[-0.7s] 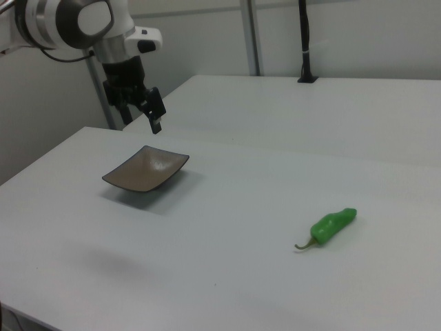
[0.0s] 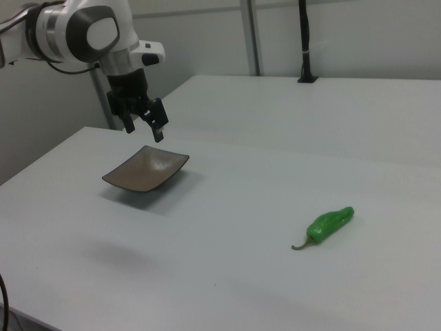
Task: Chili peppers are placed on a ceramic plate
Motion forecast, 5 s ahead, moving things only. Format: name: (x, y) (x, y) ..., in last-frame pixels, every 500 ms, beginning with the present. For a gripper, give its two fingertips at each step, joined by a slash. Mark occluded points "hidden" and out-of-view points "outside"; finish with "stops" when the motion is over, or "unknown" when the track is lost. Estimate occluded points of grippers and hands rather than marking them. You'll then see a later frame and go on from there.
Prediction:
green chili pepper: (328, 225) (328, 225) (328, 225) (328, 225) (328, 225) (328, 225) (327, 222) (326, 215) (302, 195) (246, 154) (209, 145)
gripper: (159, 140)/(133, 132) (183, 133)/(158, 124) (231, 142)/(207, 130) (287, 166)/(263, 153) (319, 200)/(293, 187) (334, 220)/(308, 206) (339, 233)/(313, 220) (334, 233)/(322, 227) (317, 204)/(305, 200) (257, 158)/(246, 153) (191, 143)/(181, 140)

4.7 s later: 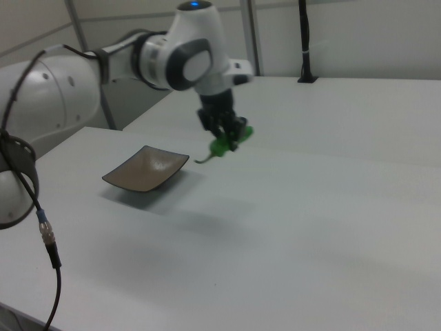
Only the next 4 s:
green chili pepper: (229, 142) (200, 146) (171, 150) (147, 155) (149, 161) (152, 166) (153, 167) stops
gripper: (234, 149)/(223, 145) (176, 144)/(167, 140) (152, 152)/(143, 148) (151, 161)/(142, 157) (153, 169)/(144, 164) (155, 172)/(146, 167) (160, 172)/(140, 162) (153, 144)/(132, 134) (142, 121)/(121, 111)

